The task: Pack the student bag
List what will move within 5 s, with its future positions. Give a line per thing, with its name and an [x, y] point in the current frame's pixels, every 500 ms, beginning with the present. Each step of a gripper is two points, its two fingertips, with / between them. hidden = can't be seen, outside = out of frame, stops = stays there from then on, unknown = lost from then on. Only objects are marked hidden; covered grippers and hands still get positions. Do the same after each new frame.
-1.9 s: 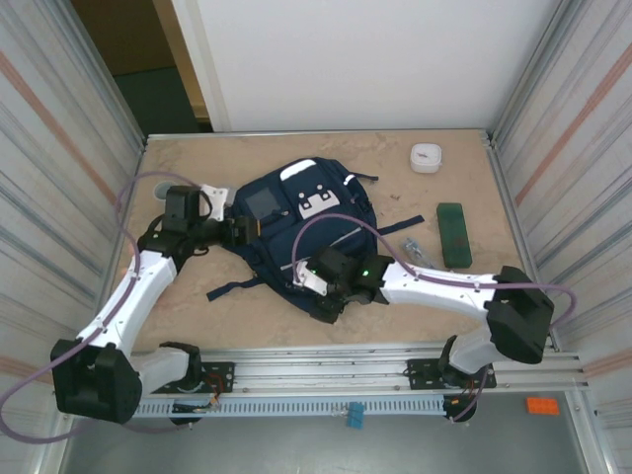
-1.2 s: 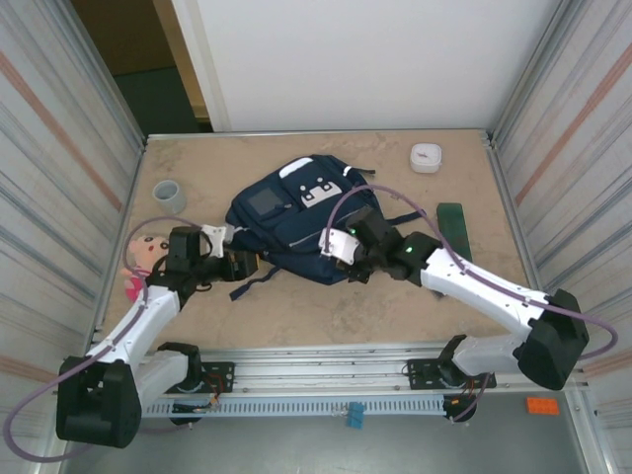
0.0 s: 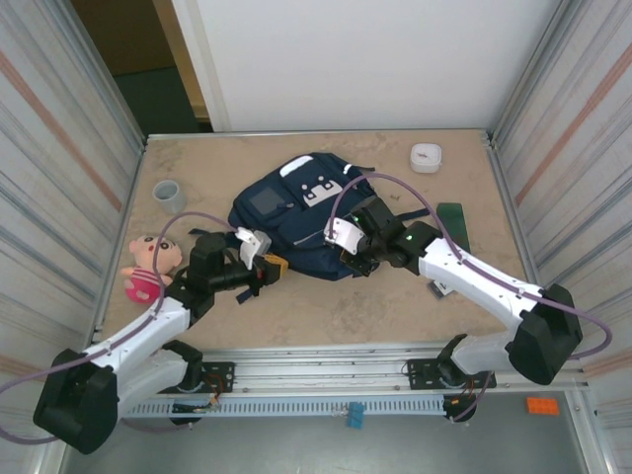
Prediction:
navy blue backpack: [306, 216] [308, 215] [309, 217] [310, 219] [310, 220] [304, 226] stops
robot's left gripper: [289, 265]/[289, 265] [265, 262]/[280, 271] [273, 258]/[288, 268] [286, 258]/[288, 260] [295, 269]/[296, 270] [297, 283]/[297, 283] [295, 292]/[295, 292] [305, 301]/[306, 302] [334, 302]/[335, 303] [340, 297]/[349, 307] [293, 241]/[303, 269]
robot's right gripper: [343, 251]/[343, 250] [347, 249]/[347, 249] [350, 252]/[350, 252] [350, 253]/[350, 253] [346, 254]/[346, 254] [339, 247]/[352, 237] [358, 270]/[374, 280] [351, 272]/[353, 274] [350, 270]/[351, 270] [353, 267]/[353, 267] [361, 255]/[373, 259]

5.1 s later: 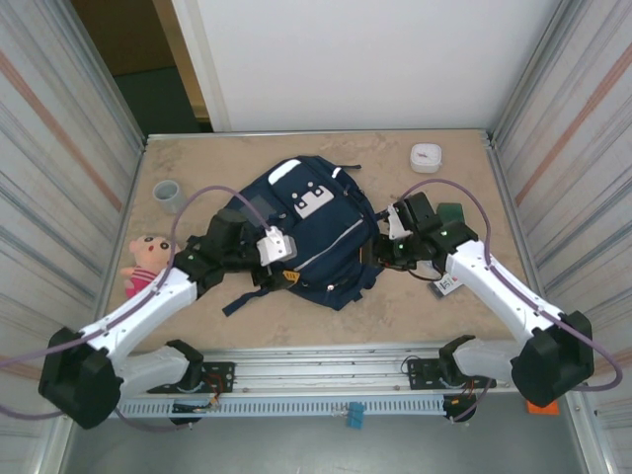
robot's left gripper: [293, 245]/[299, 275] [314, 277]/[311, 298] [310, 287]/[310, 287] [314, 285]/[314, 285] [316, 284]/[316, 284] [305, 283]/[305, 283] [305, 282]/[305, 282] [306, 281]/[306, 281] [295, 279]/[295, 279] [314, 275]/[316, 298] [323, 282]/[323, 282]
robot's right gripper: [362, 257]/[376, 259] [344, 281]/[358, 280] [328, 288]/[344, 287] [328, 281]/[343, 281] [341, 278]/[345, 278] [363, 273]/[363, 273] [330, 275]/[342, 269] [326, 272]/[328, 271] [350, 266]/[350, 266] [338, 279]/[338, 279] [348, 274]/[348, 274]

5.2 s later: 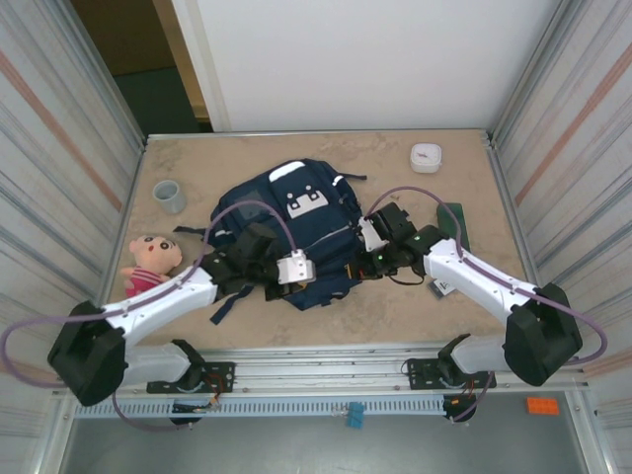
navy blue backpack: [289, 232] [284, 236] [286, 240] [291, 246] [294, 250] [292, 253] [291, 257] [291, 254] [288, 262] [286, 268] [286, 269]
robot's left gripper: [307, 280]/[307, 281] [294, 275]/[295, 301] [317, 286]/[317, 287] [299, 288]/[299, 289] [293, 294]/[293, 296] [289, 264]/[291, 295] [308, 264]/[310, 296] [309, 270]/[309, 270] [294, 271]/[294, 272] [288, 279]/[288, 280] [289, 277]/[289, 278]
robot's right gripper: [351, 271]/[351, 271] [331, 286]/[331, 286] [336, 281]/[336, 281] [361, 258]/[361, 258] [367, 246]/[367, 246] [374, 236]/[388, 238] [372, 262]/[387, 262] [371, 260]/[392, 255] [351, 249]/[362, 227] [347, 246]/[349, 227] [345, 256]/[344, 246]

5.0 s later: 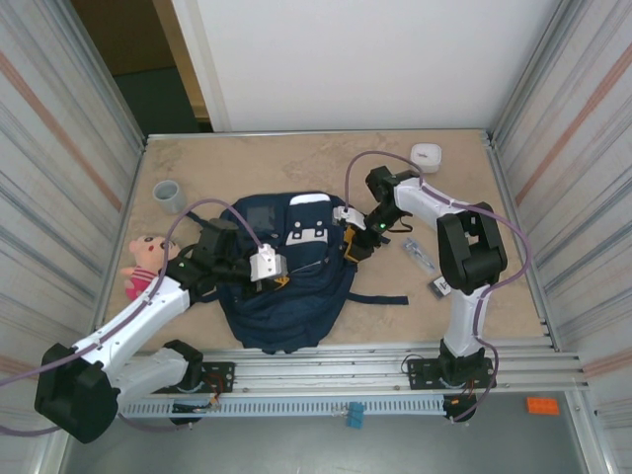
navy blue backpack: [286, 269] [287, 262] [289, 247] [294, 236] [301, 229] [308, 225] [314, 224] [314, 229] [316, 232] stops
robot's left gripper: [289, 277]/[289, 278] [287, 271]/[288, 272] [299, 255]/[299, 256] [319, 234]/[320, 234] [333, 220]/[334, 220] [339, 201]/[340, 201] [339, 186]/[339, 186] [336, 203]/[337, 203] [335, 217]/[339, 222] [299, 274]/[313, 283] [305, 273]/[323, 281]
robot's right gripper: [345, 256]/[344, 246] [345, 249]/[345, 249] [344, 247]/[344, 247] [342, 254]/[342, 254] [338, 252]/[338, 252] [330, 265]/[330, 265] [325, 260]/[345, 261] [347, 211]/[363, 229] [336, 203]/[337, 205] [336, 203]/[337, 205] [336, 198]/[338, 201]

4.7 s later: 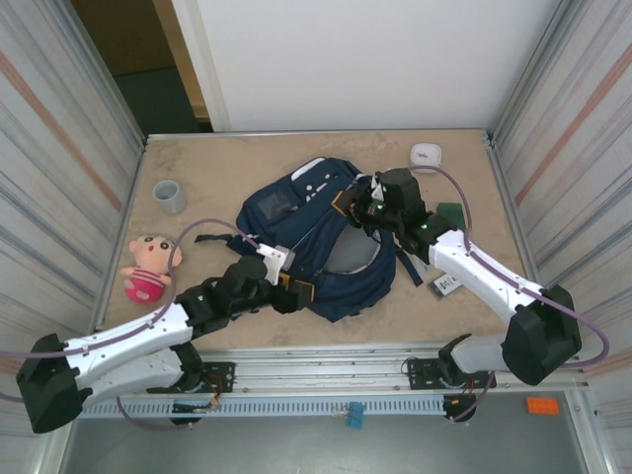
navy blue backpack: [319, 236] [321, 235] [325, 233] [322, 233] [321, 235] [325, 234] [328, 234] [334, 237] [334, 237] [336, 239] [338, 245]
robot's left gripper: [297, 281]/[315, 290] [314, 273]/[325, 279] [311, 268]/[312, 268] [300, 258]/[301, 259] [309, 271]/[310, 271] [312, 260]/[312, 261] [309, 251]/[311, 254] [308, 254]/[313, 261] [315, 255]/[321, 264] [312, 256]/[312, 256] [287, 226]/[288, 227]
robot's right gripper: [335, 200]/[336, 202] [336, 197]/[338, 199] [345, 186]/[346, 189] [342, 175]/[343, 178] [321, 214]/[332, 230] [338, 213]/[338, 213] [339, 199]/[339, 200] [337, 202]/[338, 202] [335, 202]/[336, 202] [335, 201]/[335, 201] [337, 191]/[338, 192]

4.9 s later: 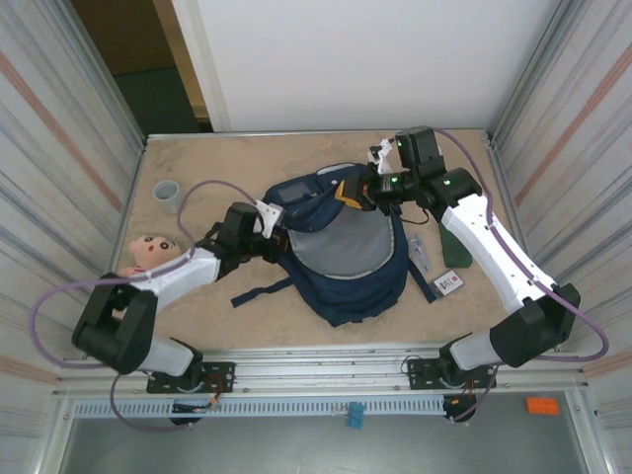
navy blue backpack: [338, 244] [340, 248] [318, 239] [315, 235] [315, 235] [315, 235] [315, 235] [315, 235] [315, 235] [315, 235] [315, 244]
dark green pencil case: [453, 235] [453, 235] [453, 235] [453, 235] [453, 235] [453, 235] [453, 235] [456, 231] [449, 220] [440, 208] [397, 216]
robot's left gripper: [287, 238]/[287, 238] [257, 211]/[277, 214] [232, 216]/[256, 218] [229, 226]/[252, 229] [235, 238]/[258, 241] [247, 231]/[270, 234] [270, 224]/[288, 233] [310, 229]/[316, 256] [322, 233]/[324, 263] [324, 247]/[326, 268] [319, 221]/[320, 224]
robot's right gripper: [336, 193]/[337, 194] [329, 179]/[330, 179] [300, 165]/[301, 166] [311, 237]/[329, 249] [411, 223]/[441, 236] [448, 221]/[482, 229] [438, 235]/[466, 237] [445, 230]/[467, 235] [441, 204]/[461, 210] [429, 200]/[450, 205] [391, 215]/[412, 203]

